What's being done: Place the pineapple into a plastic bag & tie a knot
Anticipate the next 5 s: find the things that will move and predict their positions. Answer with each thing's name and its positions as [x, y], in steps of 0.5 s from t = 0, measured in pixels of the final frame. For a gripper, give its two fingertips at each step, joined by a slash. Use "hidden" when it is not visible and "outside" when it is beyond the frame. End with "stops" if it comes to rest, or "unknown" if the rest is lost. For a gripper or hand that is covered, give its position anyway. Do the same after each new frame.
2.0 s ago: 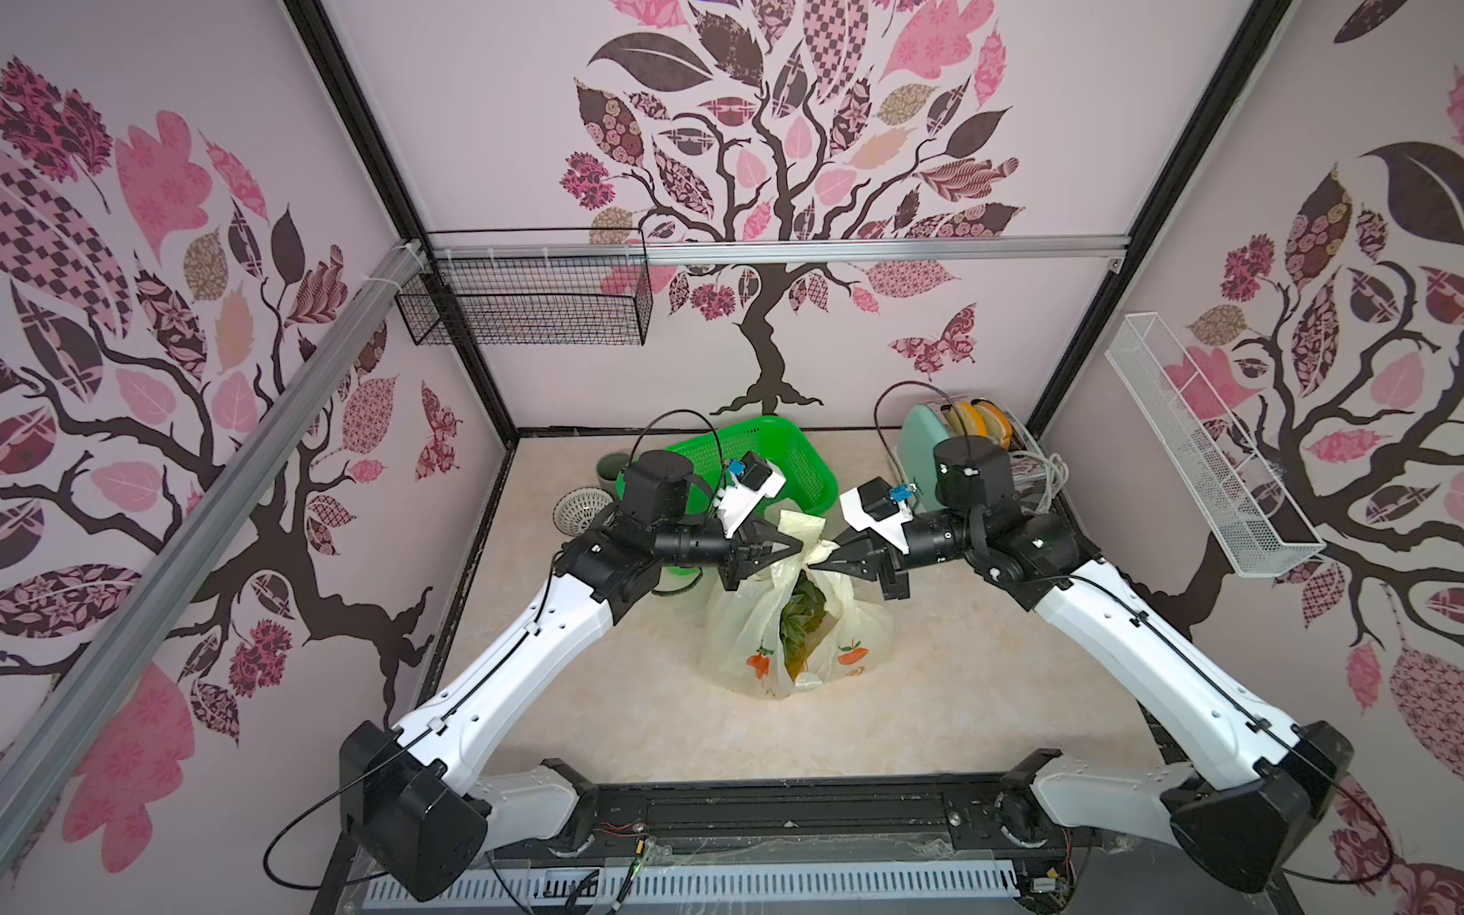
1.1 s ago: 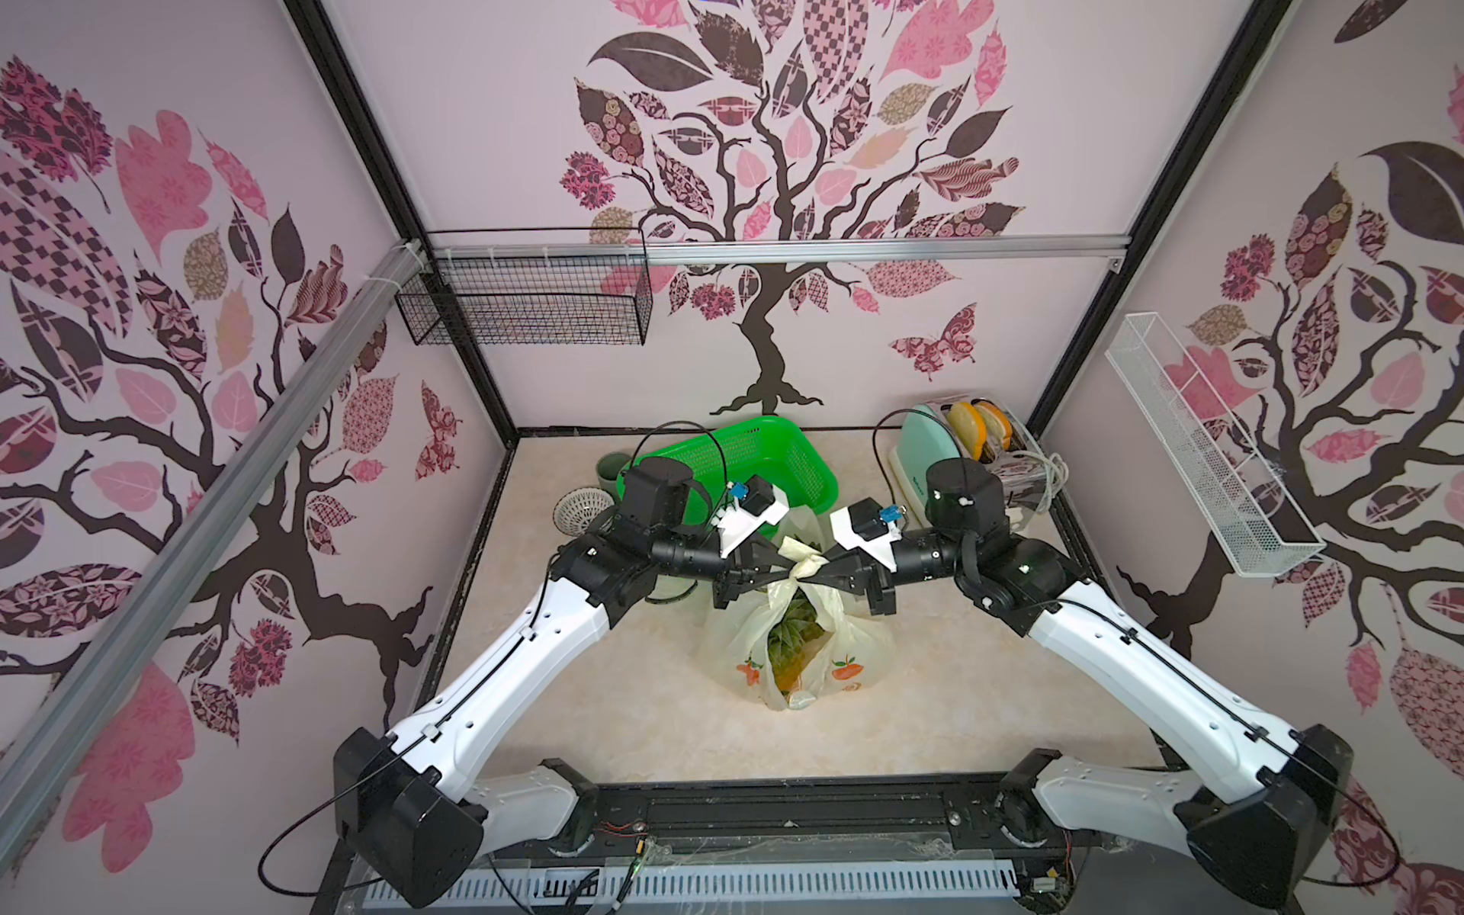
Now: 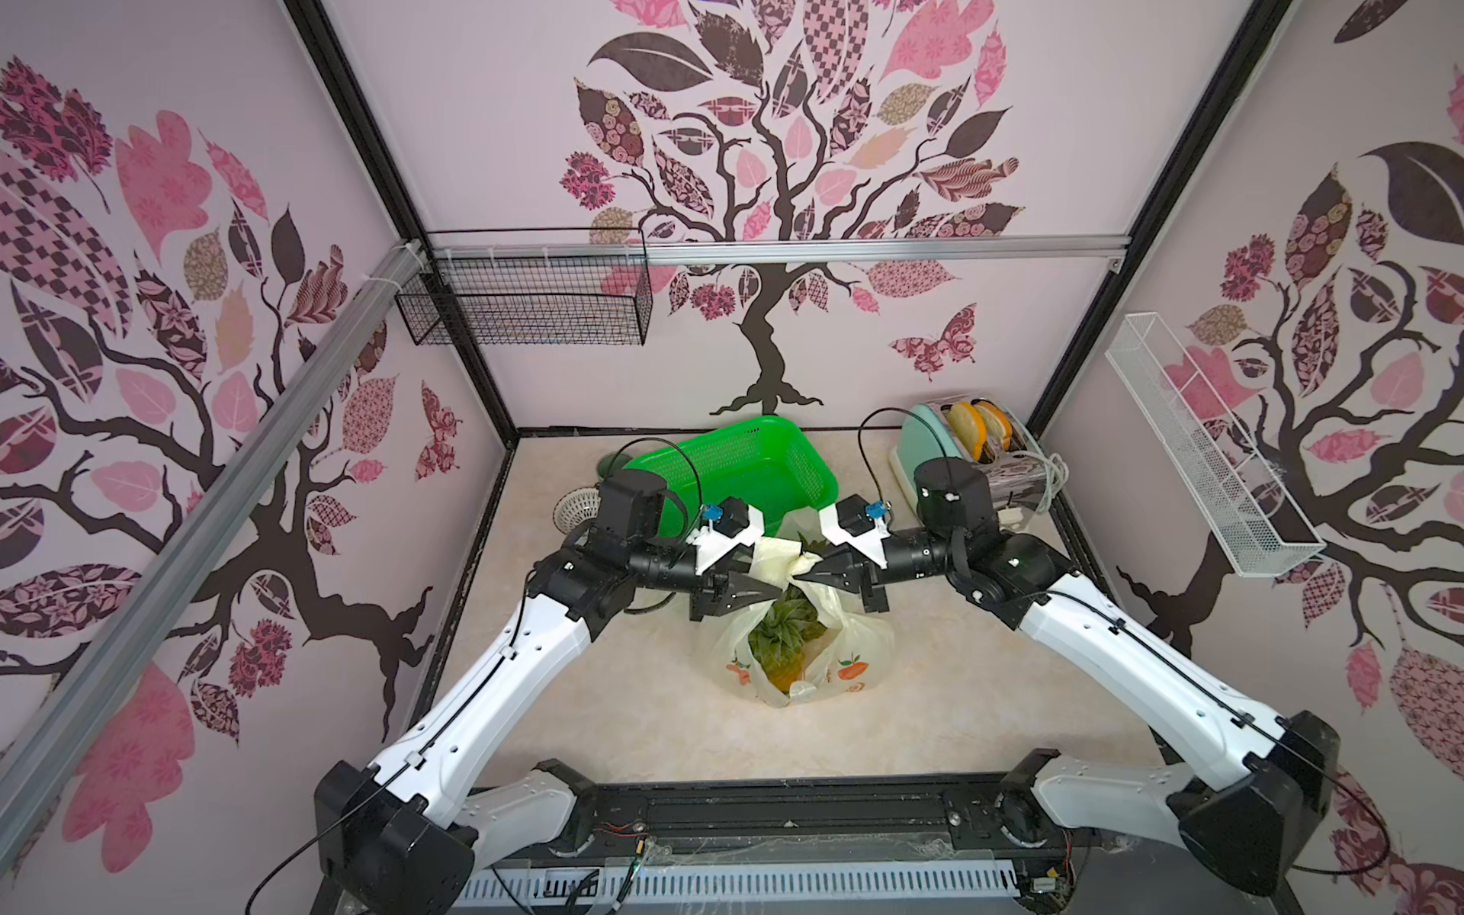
robot's right gripper: [793, 575]/[793, 575] [798, 584]/[798, 584] [791, 581]/[791, 581] [783, 576]/[783, 575] [778, 580]/[777, 579] [779, 579]/[778, 578] [782, 584]/[782, 583] [784, 589]/[784, 585] [809, 604]/[810, 568] [810, 605]/[810, 604] [796, 594]/[796, 594]

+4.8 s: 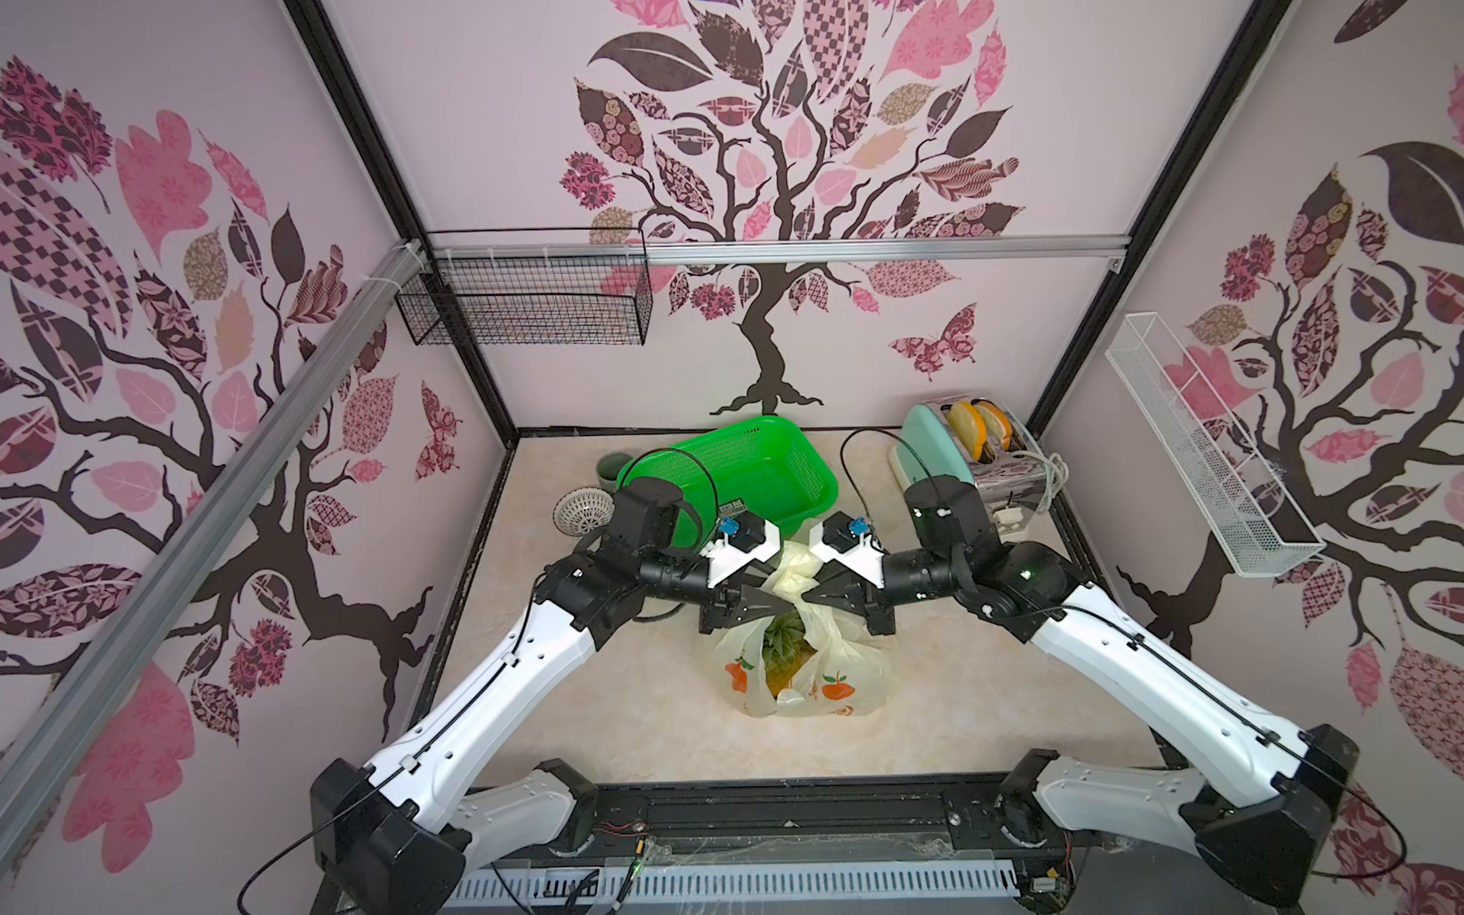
robot's left gripper: [791, 584]/[792, 608] [792, 581]/[794, 605] [794, 588]/[794, 589] [793, 597]/[793, 598] [793, 597]/[793, 598] [795, 584]/[795, 601] [782, 553]/[789, 615] [793, 574]/[793, 629] [797, 605]/[797, 606] [790, 600]/[790, 600] [792, 590]/[792, 591]
robot's right gripper: [802, 598]/[802, 597] [791, 589]/[791, 588] [811, 600]/[816, 571] [802, 562]/[807, 535] [794, 570]/[794, 554] [792, 563]/[792, 562] [793, 568]/[793, 567] [794, 566]/[794, 566] [799, 562]/[799, 562] [800, 565]/[800, 565] [807, 593]/[807, 592]

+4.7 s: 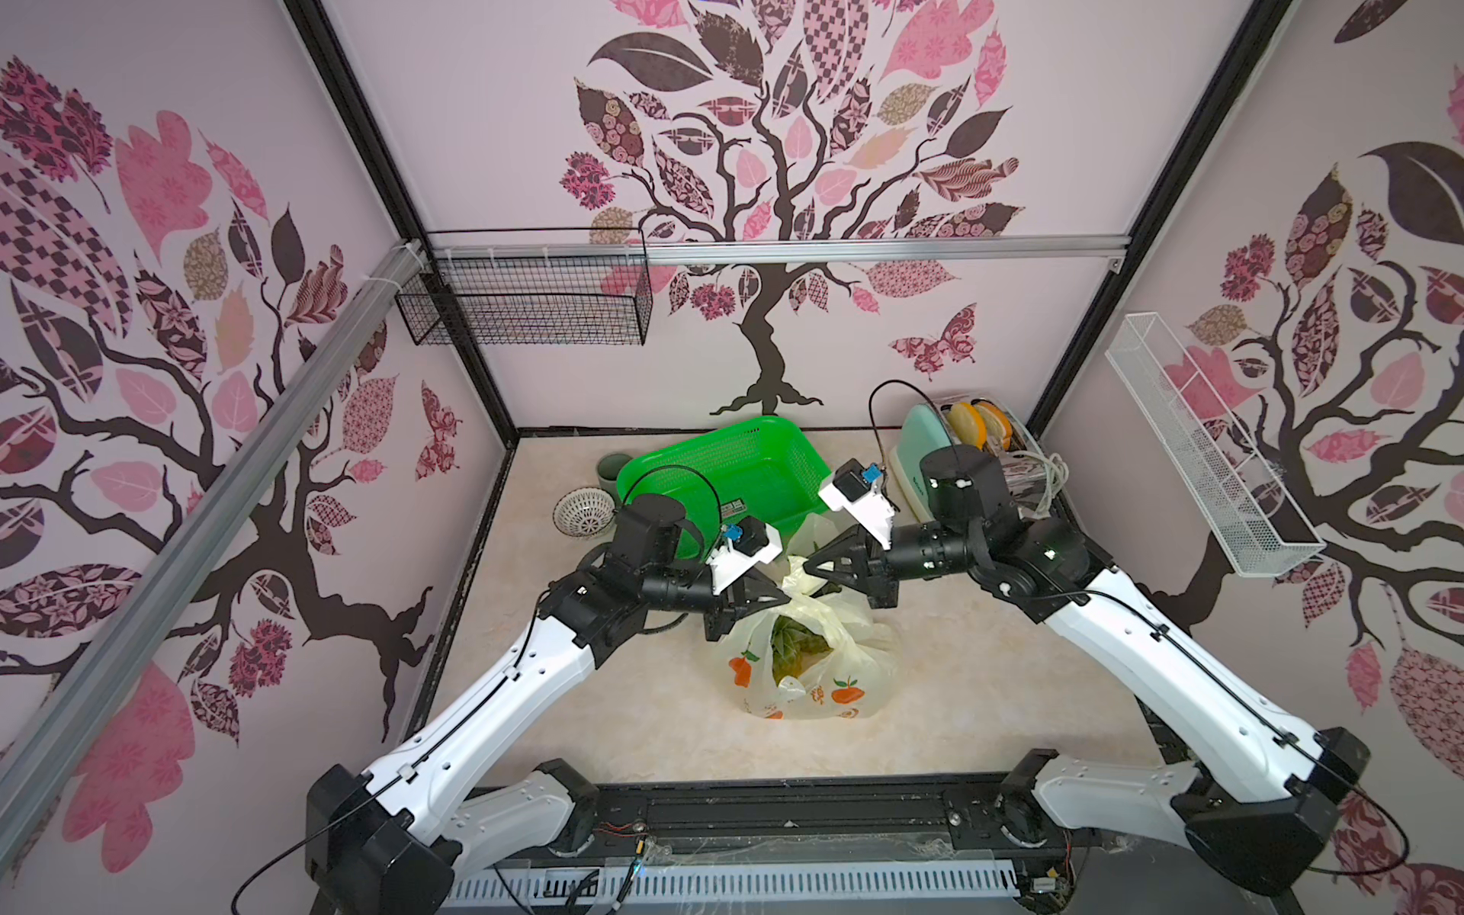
robot's left gripper: [790, 596]/[790, 598] [793, 588]/[793, 589] [795, 585]/[795, 586] [795, 586]/[795, 587] [780, 555]/[795, 617] [788, 571]/[795, 603] [794, 585]/[794, 587] stops
robot's right gripper: [804, 569]/[804, 568] [803, 619]/[804, 618] [797, 638]/[797, 637] [802, 612]/[802, 612] [793, 607]/[793, 606] [790, 606]/[791, 606] [788, 605]/[791, 603] [830, 568]/[852, 565] [817, 542]/[829, 588] [808, 565]/[815, 613] [804, 562]/[810, 608]

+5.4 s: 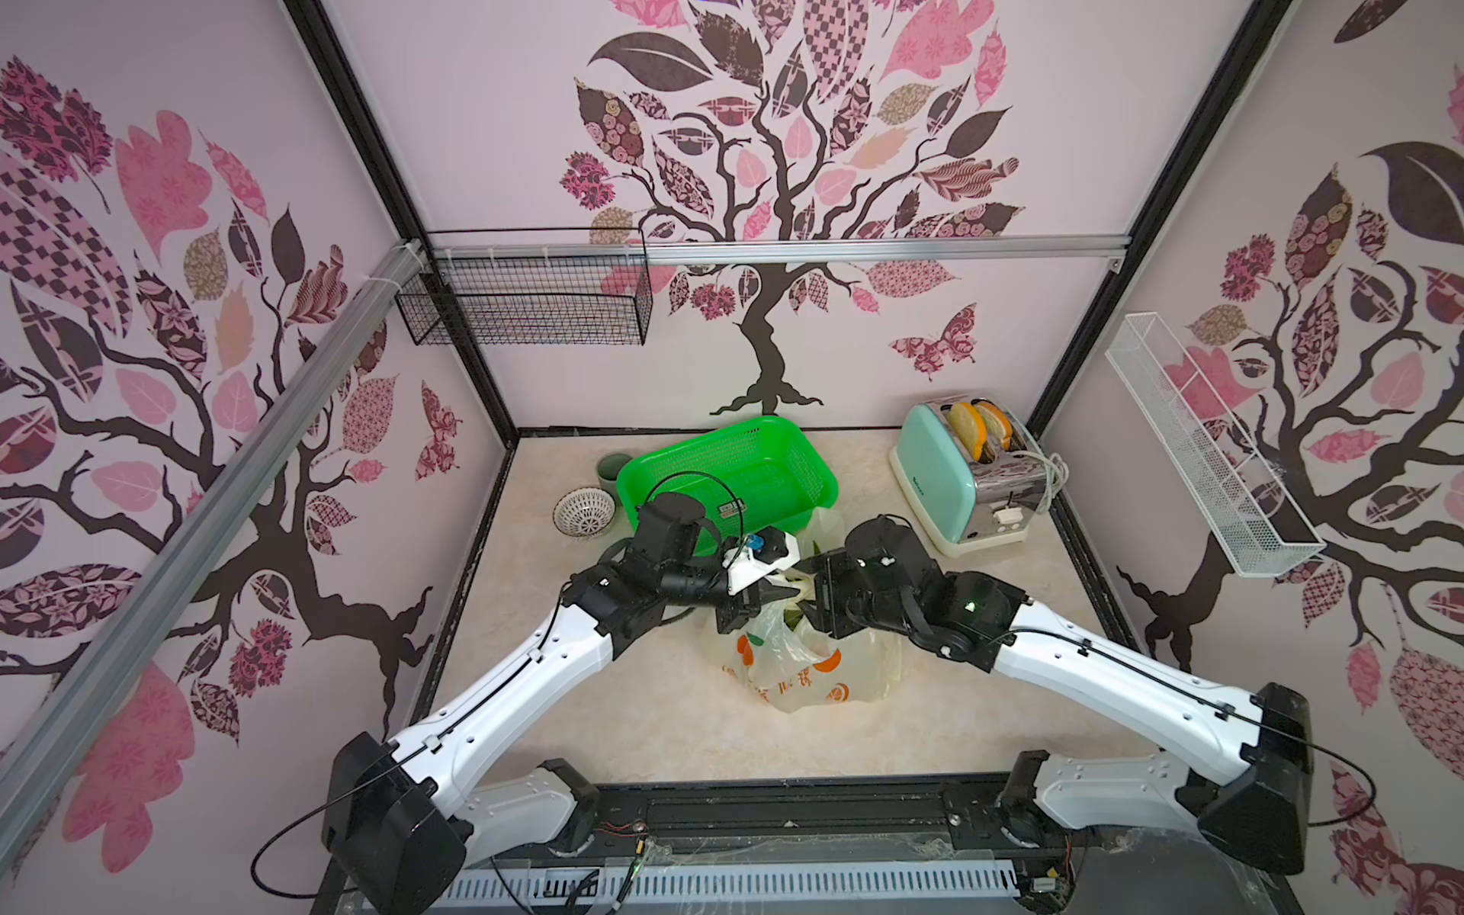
translucent plastic bag with orange print: [805, 622] [808, 618] [827, 615] [838, 612] [833, 609] [828, 606] stops
robot's left gripper: [798, 590]/[799, 591] [795, 595]/[795, 596] [825, 609]/[826, 610] [865, 611]/[872, 627] [810, 581]/[825, 629] [806, 563]/[826, 604] [797, 526]/[810, 566] [807, 551]/[812, 567] [808, 566]/[808, 567] [818, 586]/[818, 587] [828, 592]/[828, 593]
robot's right gripper: [794, 562]/[797, 595] [803, 570]/[803, 575] [820, 567]/[820, 568] [838, 553]/[838, 553] [834, 547]/[834, 548] [832, 550]/[833, 550] [832, 552]/[833, 552] [831, 552]/[832, 553] [829, 548]/[832, 550] [819, 530]/[827, 540] [809, 525]/[814, 533]

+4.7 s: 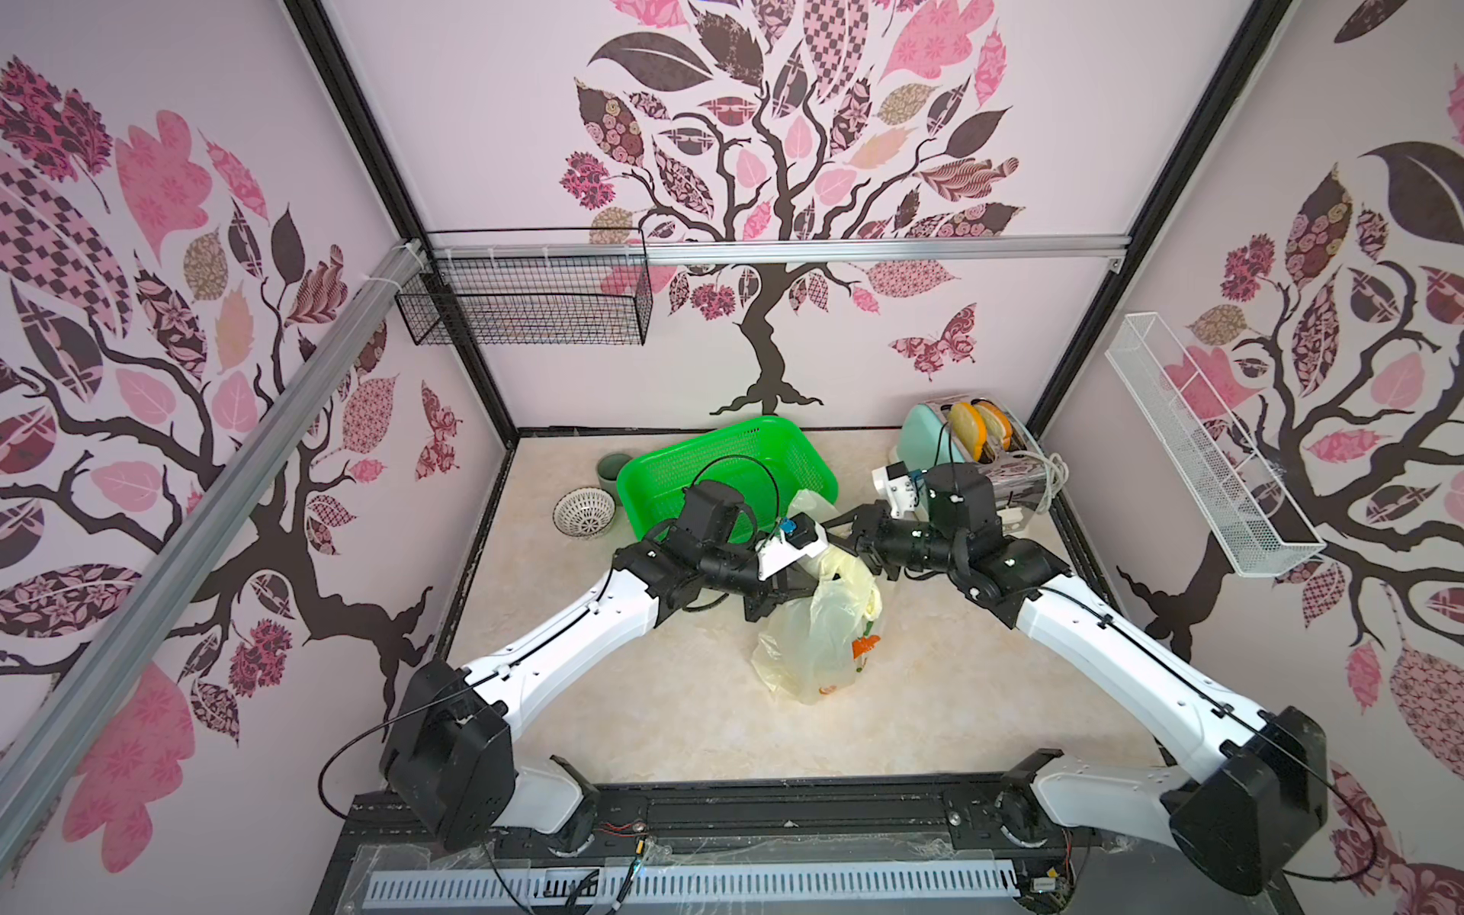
robot's left gripper: [822, 589]/[822, 590] [831, 592]/[831, 592] [831, 592]/[831, 593] [801, 575]/[805, 592] [790, 537]/[797, 552] [788, 558]/[794, 576] [793, 565]/[798, 586] [799, 561]/[803, 584] [788, 567]/[791, 581] [783, 559]/[789, 574] [793, 552]/[797, 567]
robot's right gripper: [816, 529]/[824, 538] [808, 530]/[811, 535] [802, 534]/[802, 535] [799, 536]/[799, 536] stops

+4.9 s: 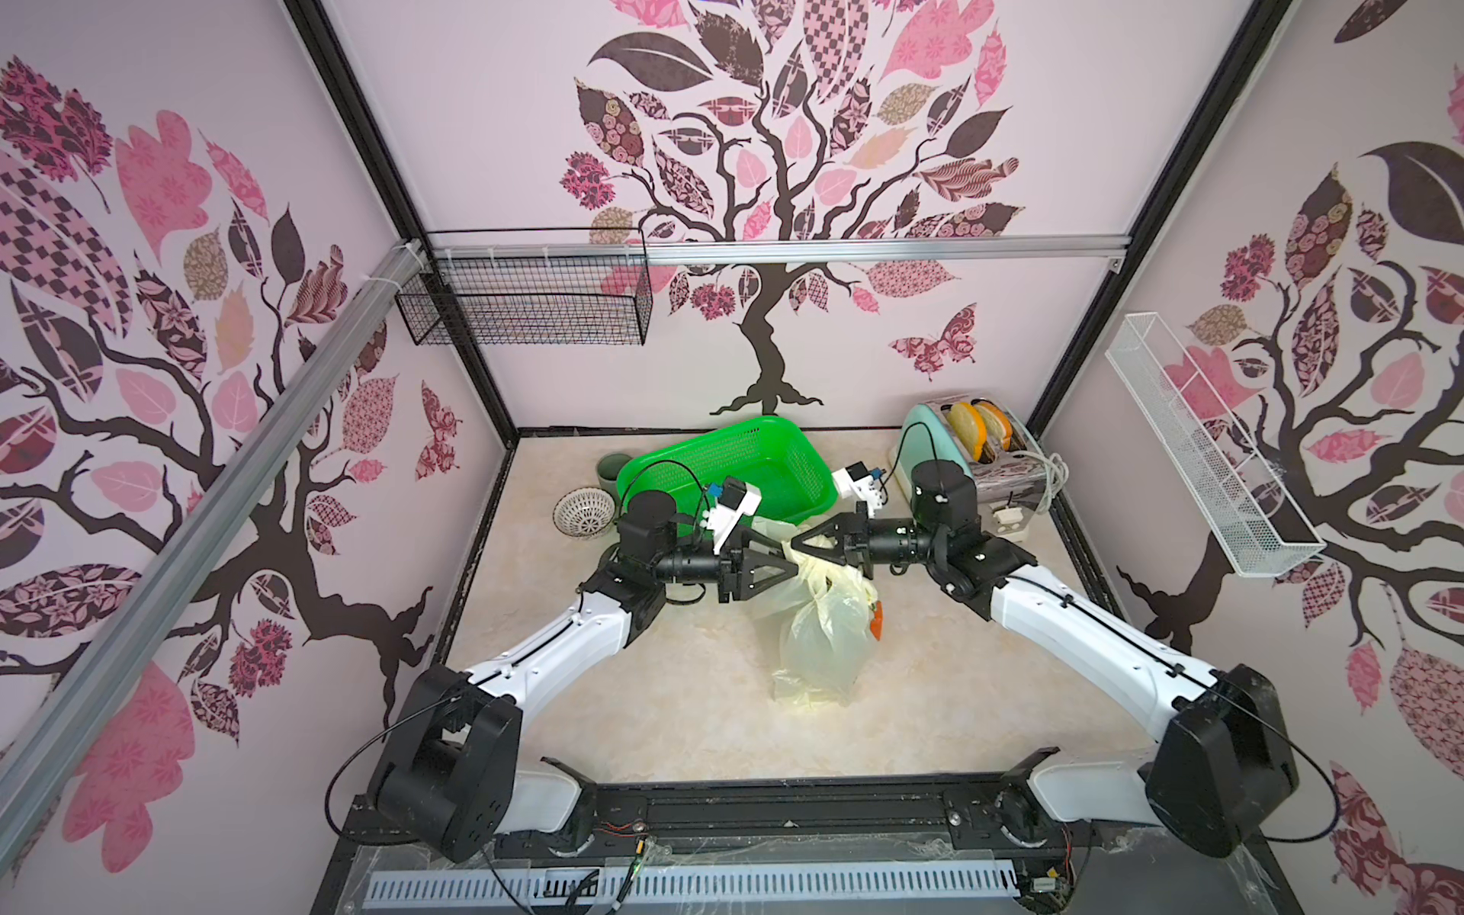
robot's right gripper: [791, 544]/[791, 544] [790, 545]/[790, 545] [791, 541]/[799, 553] [829, 536]/[852, 545] [885, 584]/[911, 561] [864, 602]/[876, 579] [864, 586]/[864, 585] [873, 578]/[873, 578] [873, 580]/[877, 573] [872, 576]/[886, 557] [869, 572]/[879, 557]

